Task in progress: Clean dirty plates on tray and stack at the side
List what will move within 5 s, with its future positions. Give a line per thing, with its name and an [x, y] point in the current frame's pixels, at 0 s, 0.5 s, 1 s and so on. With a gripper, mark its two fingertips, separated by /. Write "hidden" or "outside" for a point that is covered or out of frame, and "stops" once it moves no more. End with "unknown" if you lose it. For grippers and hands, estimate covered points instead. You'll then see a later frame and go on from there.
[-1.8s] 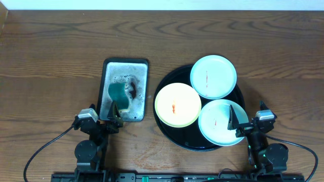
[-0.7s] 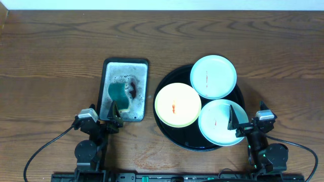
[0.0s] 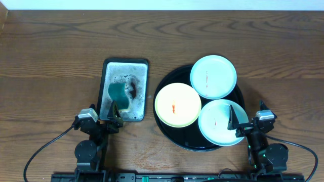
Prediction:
green and yellow sponge: [118, 97] [118, 97] [118, 97] [119, 98] [119, 99] [120, 98] [120, 98] [119, 98] [124, 101] [124, 101] [133, 100]
robot's left gripper: [94, 105]/[114, 102] [94, 105]/[114, 102] [101, 105]/[120, 103] [101, 97]/[122, 93] [110, 99]/[128, 92] [120, 97]/[121, 97] [113, 97]/[126, 93] [118, 92]/[119, 91] [119, 100]/[128, 97] [124, 99]/[125, 98] [122, 100]/[123, 99]
robot's right gripper: [231, 106]/[258, 102] [231, 106]/[258, 102] [226, 107]/[252, 100] [225, 104]/[250, 97] [213, 93]/[234, 91] [211, 95]/[231, 92] [211, 95]/[231, 93] [211, 95]/[230, 93] [211, 97]/[231, 96] [205, 105]/[222, 101] [199, 96]/[210, 94]

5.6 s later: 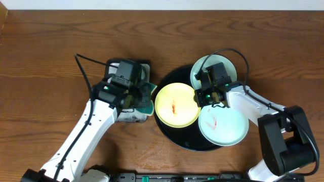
green and yellow sponge: [145, 99] [168, 94] [179, 95] [170, 100] [175, 97] [183, 99] [175, 100] [180, 98] [187, 100] [170, 97] [146, 91]
yellow plate: [178, 105] [179, 101] [179, 101] [179, 101] [179, 100] [179, 100] [179, 100] [179, 99] [179, 99] [178, 99] [180, 100]
light blue plate: [223, 122] [220, 126] [220, 127] [220, 126] [218, 129] [219, 129] [218, 129] [216, 130] [216, 131] [215, 131] [218, 131]
light blue plate: [213, 77] [219, 79] [220, 80] [219, 80] [222, 83] stops
robot's left gripper: [145, 98]/[146, 98] [168, 93]/[169, 92] [182, 96]/[183, 96] [162, 101]/[163, 101] [174, 96]/[175, 95] [188, 101]/[189, 101] [163, 102]/[164, 102] [178, 94]/[179, 94] [188, 101]/[189, 101] [161, 96]/[162, 96] [146, 81]/[148, 81]

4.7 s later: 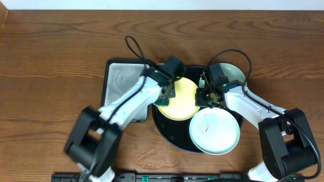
green and yellow sponge: [163, 95] [134, 89] [123, 107] stops
yellow plate: [178, 99] [182, 102] [195, 93] [190, 92] [184, 91] [185, 91] [186, 90] [187, 90] [190, 89] [215, 86] [272, 84]
robot's left gripper: [160, 92]/[161, 92] [131, 84]/[133, 84] [118, 96]/[130, 93] [109, 99]/[128, 94] stops
robot's right gripper: [200, 101]/[200, 101] [204, 99]/[204, 99] [217, 88]/[217, 88] [209, 87]/[209, 87] [201, 90]/[201, 90] [201, 90]/[201, 90] [201, 90]/[201, 90] [201, 90]/[201, 90] [201, 90]/[201, 90] [237, 78]/[237, 78] [304, 98]/[304, 98]

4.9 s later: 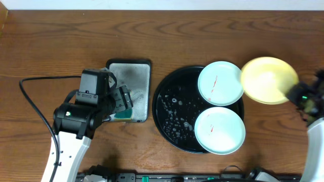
yellow plate: [269, 80] [283, 98] stops
light blue plate: [220, 130] [220, 130] [220, 130] [218, 128] [208, 116] [193, 113] stops
robot's left gripper: [107, 101]/[129, 95] [107, 101]/[129, 95] [107, 101]/[129, 95] [107, 101]/[129, 95] [107, 101]/[129, 95] [107, 101]/[129, 95] [107, 100]/[129, 94] [111, 99]/[127, 95] [123, 105]/[124, 105] [119, 102]/[132, 100] [126, 107]/[127, 107]
robot's right gripper: [296, 91]/[296, 91] [300, 108]/[305, 116] [248, 96]/[259, 103] [239, 127]/[249, 130] [231, 113]/[231, 113] [212, 108]/[212, 108] [211, 95]/[221, 93] [216, 101]/[226, 99] [215, 104]/[224, 103] [215, 105]/[225, 104] [215, 110]/[225, 109]

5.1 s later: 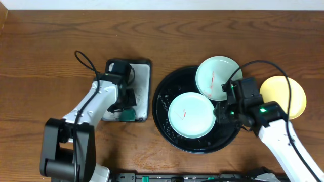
green and yellow sponge: [128, 109] [146, 102] [176, 109] [182, 113] [185, 112] [196, 110] [199, 116] [194, 112] [188, 108] [181, 107] [156, 98]
robot's left gripper: [125, 107]/[126, 107] [148, 96]/[150, 96] [179, 104]/[180, 104] [190, 113]/[191, 113] [170, 106]/[171, 107] [200, 107]/[201, 107] [199, 114]/[200, 114] [167, 107]/[168, 107] [193, 105]/[194, 105] [182, 116]/[183, 116] [151, 87]/[153, 87]
robot's right gripper: [215, 112]/[223, 112] [211, 114]/[216, 114] [212, 116]/[212, 116] stops

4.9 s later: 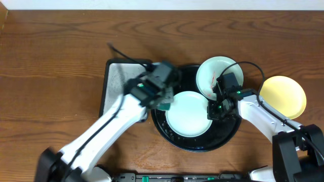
green and yellow sponge: [164, 99] [127, 96] [129, 102] stops
light blue plate: [189, 114] [190, 115] [198, 109] [200, 107] [196, 107] [198, 106] [199, 105] [200, 105] [200, 104] [201, 104] [200, 102]
robot's left gripper: [159, 91]/[160, 91] [124, 91]/[125, 91] [119, 90]/[133, 87] [107, 93]/[130, 89] stops
robot's right gripper: [211, 116]/[211, 116] [212, 115]/[212, 115] [222, 106]/[222, 106] [219, 101]/[219, 101] [213, 103]/[213, 103] [215, 102]/[215, 102] [216, 102]/[216, 102] [216, 102]/[216, 102] [216, 102]/[216, 102] [216, 102]/[216, 102] [219, 99]/[219, 99]

